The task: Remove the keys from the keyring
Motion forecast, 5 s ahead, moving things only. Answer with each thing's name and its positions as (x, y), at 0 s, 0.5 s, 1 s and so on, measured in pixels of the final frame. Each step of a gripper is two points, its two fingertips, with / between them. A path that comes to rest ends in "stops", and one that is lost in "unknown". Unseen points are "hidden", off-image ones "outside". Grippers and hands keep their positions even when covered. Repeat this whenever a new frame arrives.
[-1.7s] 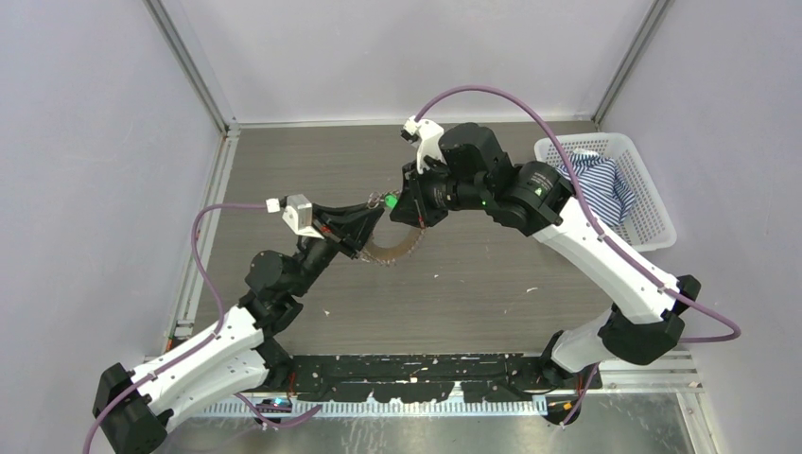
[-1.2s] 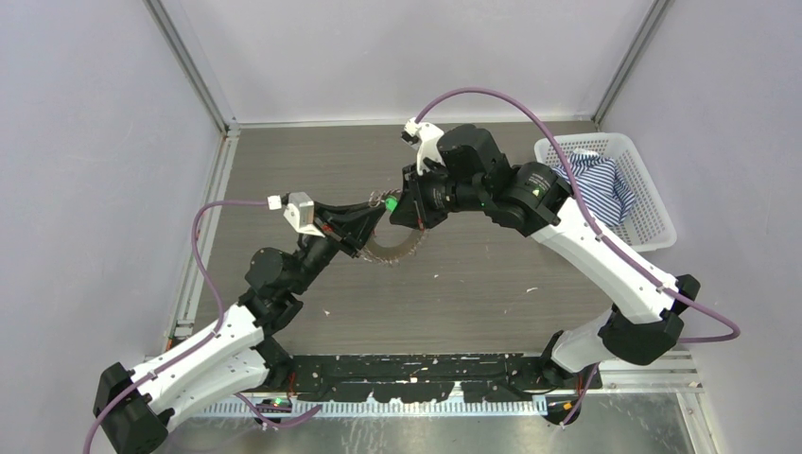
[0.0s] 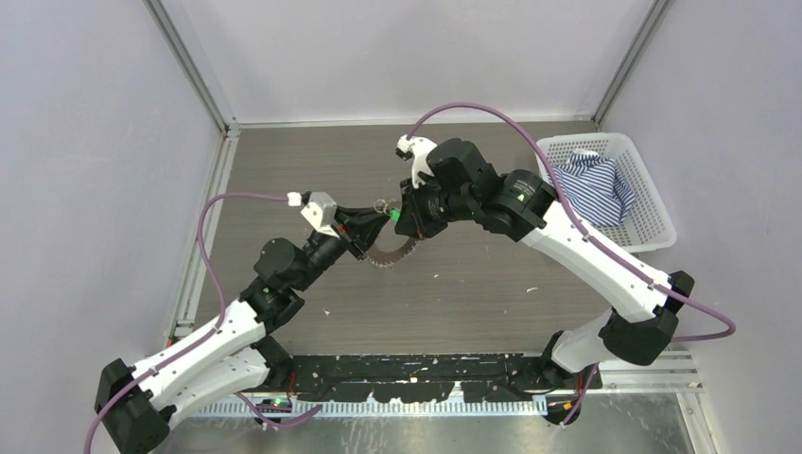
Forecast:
large metal keyring with small rings: (388, 233) (391, 235) (389, 234) (388, 233) (388, 232) (386, 231) (386, 231) (382, 226) stops
green-headed key: (395, 216) (401, 207) (398, 212) (393, 214) (394, 214) (397, 214) (395, 212) (393, 210) (385, 218) (383, 222) (381, 230)
robot's left gripper: (385, 208)/(388, 210) (387, 211)/(390, 214) (388, 209)/(391, 212) (387, 209)/(390, 212) (386, 206)/(389, 209) (383, 205)/(386, 209) (384, 207)/(387, 210) (381, 203)/(384, 206) (377, 193)/(380, 196) (379, 200)/(382, 204) (383, 205)/(386, 209)
robot's right gripper: (399, 230)/(400, 229) (403, 221)/(404, 220) (399, 229)/(400, 228) (396, 224)/(397, 223) (398, 226)/(399, 225) (400, 228)/(401, 227) (398, 225)/(400, 224) (398, 224)/(399, 223) (387, 233)/(388, 232) (389, 233)/(390, 232) (385, 247)/(386, 245)

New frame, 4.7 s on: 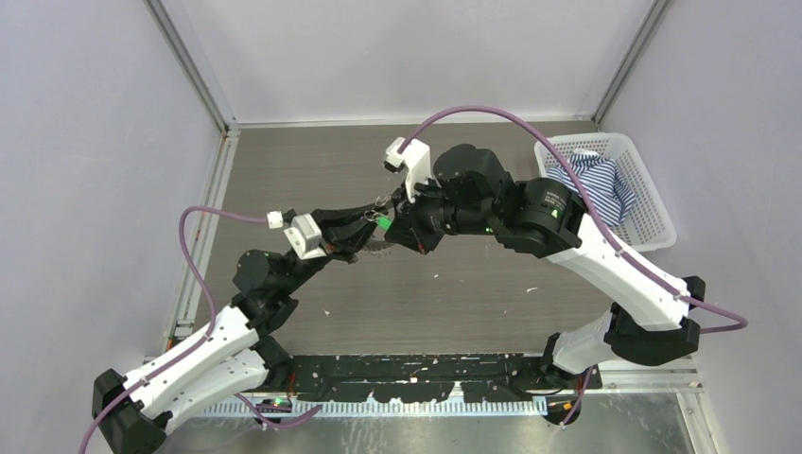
large metal keyring with small rings: (378, 225) (375, 228) (375, 232) (374, 235) (373, 239) (368, 245) (365, 249) (365, 251) hidden (365, 252) (365, 252)
green-headed key: (383, 223) (380, 234) (381, 238) (382, 239) (382, 244) (381, 250) hidden hidden hidden hidden hidden
robot's left gripper: (382, 203)/(385, 208) (382, 206)/(384, 211) (387, 216)/(389, 220) (387, 219)/(390, 224) (384, 225)/(386, 230) (383, 231)/(385, 236) stops
robot's right gripper: (388, 237)/(389, 235) (385, 246)/(386, 245) (388, 249)/(389, 248) (390, 249)/(391, 248) (392, 253)/(393, 252) (390, 259)/(391, 257) (391, 259)/(392, 257) (394, 254)/(395, 252) stops

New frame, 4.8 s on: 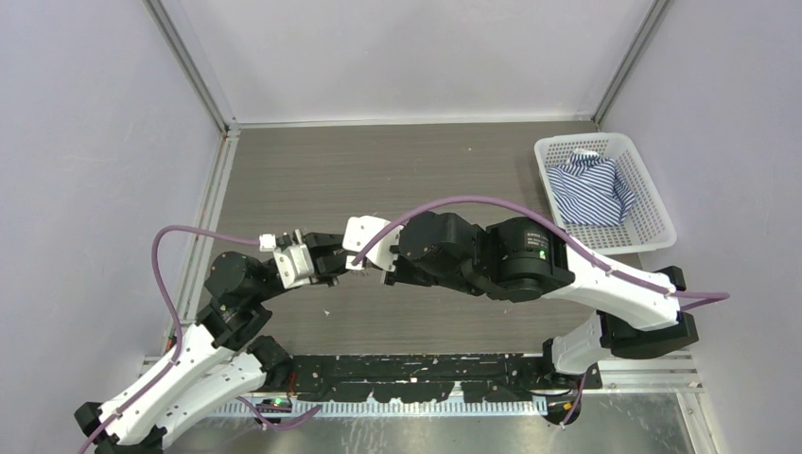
large metal keyring with small rings: (365, 252) (365, 252) (363, 252) (362, 245) (361, 243) hidden (361, 236) (361, 239) (361, 242) (362, 251) (364, 254)
robot's left gripper: (381, 236)/(383, 241) (382, 235)/(384, 241) (383, 236)/(384, 241) (372, 225)/(375, 230) (366, 218)/(369, 222) (361, 212)/(365, 217) (363, 213)/(366, 218) (366, 213)/(369, 217) (367, 216)/(369, 221) (371, 228)/(373, 233) (373, 230)/(376, 236)
robot's right gripper: (393, 251)/(394, 249) (392, 250)/(393, 248) (392, 242)/(393, 240) (390, 234)/(391, 232) (389, 233)/(390, 231) (385, 235)/(386, 233) (382, 235)/(383, 233) (381, 237)/(381, 235) (375, 253)/(375, 251) stops

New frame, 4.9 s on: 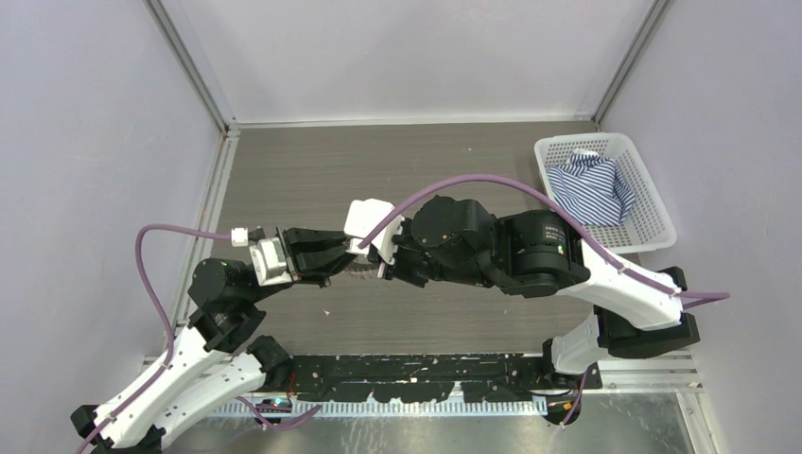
large metal keyring with small rings: (363, 253) (365, 256) hidden hidden hidden (376, 253) (377, 250) (378, 236) (370, 228) (383, 220) (388, 212)
green-headed key: hidden hidden hidden hidden hidden hidden hidden hidden (376, 227) (388, 220) (396, 221)
robot's left gripper: (373, 230)/(375, 235) (375, 232)/(377, 238) (378, 237)/(380, 243) (381, 240)/(383, 246) (382, 242)/(383, 247) (377, 237)/(379, 243) (374, 235)/(376, 240) (372, 223)/(374, 228) (372, 210)/(375, 215) (382, 209)/(385, 214) (393, 207)/(396, 212)
robot's right gripper: (376, 255)/(377, 253) (381, 254)/(382, 252) (384, 258)/(384, 256) (384, 257)/(384, 255) (385, 250)/(386, 248) (386, 250)/(387, 248) (387, 252)/(387, 250) (375, 247)/(376, 245) (376, 237)/(377, 236) (386, 230)/(387, 229) (394, 231)/(396, 230)

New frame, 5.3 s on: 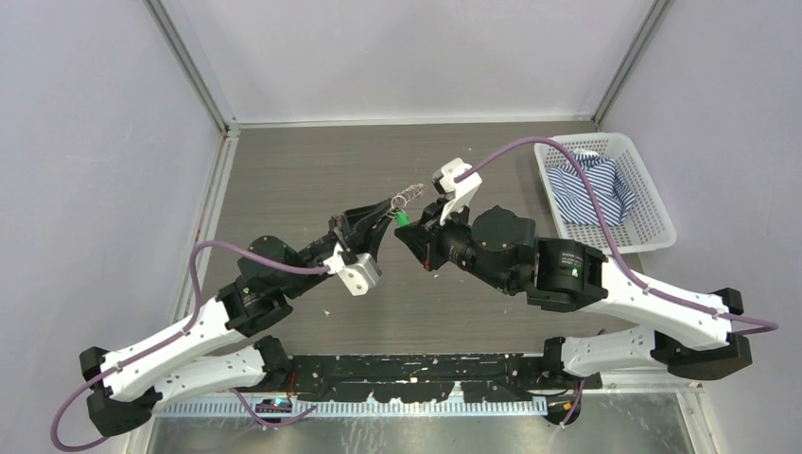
large metal keyring with small rings: (391, 209) (389, 207) (390, 205) (392, 204) (391, 203) (392, 205) (395, 212) (397, 219) (394, 220) (390, 221) (386, 225)
green-headed key: (402, 218) (398, 224) (397, 226) (398, 223) (397, 226) (399, 232) (409, 231) (415, 229) (409, 228) (404, 233) (397, 234)
robot's left gripper: (396, 203)/(399, 207) (392, 196)/(395, 200) (394, 196)/(397, 200) (398, 195)/(401, 199) (397, 192)/(400, 196) (397, 195)/(399, 199) (399, 203)/(401, 207) (401, 213)/(403, 218) (399, 217)/(401, 222) (387, 219)/(390, 224) (372, 214)/(376, 219)
robot's right gripper: (398, 231)/(399, 230) (399, 233)/(401, 232) (393, 237)/(394, 236) (395, 233)/(396, 233) (391, 239)/(392, 238) (397, 244)/(398, 243) (407, 245)/(409, 243) (415, 240)/(417, 238) (408, 240)/(409, 238) (407, 242)/(408, 240) (395, 248)/(396, 247)

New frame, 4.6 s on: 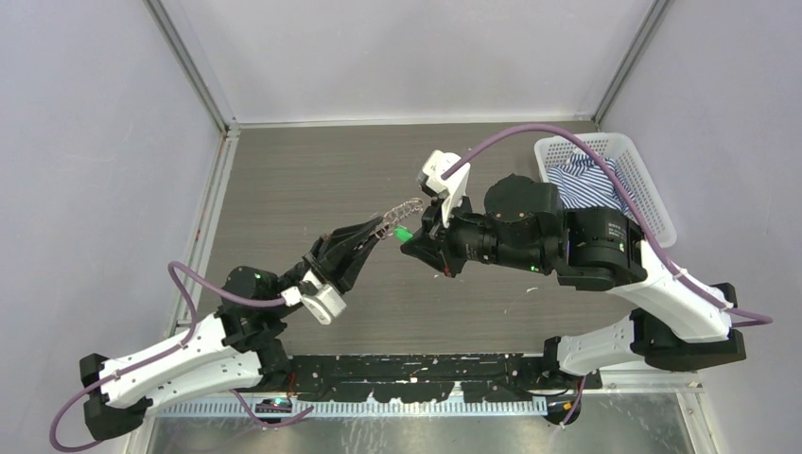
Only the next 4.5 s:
large metal keyring with small rings: (388, 222) (385, 226) (381, 232) (377, 236) (374, 238) (371, 240) (372, 232) stops
green-headed key: (402, 235) (395, 233) (384, 229) (375, 228) (366, 227) (360, 224) (364, 215) (366, 210) (365, 207) (354, 204)
robot's left gripper: (383, 218)/(386, 223) (372, 216)/(376, 221) (377, 225)/(381, 230) (379, 225)/(382, 230) (381, 229)/(384, 234) (382, 227)/(386, 231) (379, 220)/(382, 225) (378, 218)/(382, 222) (376, 215)/(380, 219) (360, 209)/(364, 211)
robot's right gripper: (404, 245)/(405, 243) (394, 247)/(395, 245) (387, 237)/(388, 235) (369, 242)/(370, 240) (370, 239)/(371, 237) (366, 236)/(367, 234) (370, 227)/(371, 226) (370, 224)/(372, 222) (370, 221)/(371, 220) (360, 216)/(361, 215)

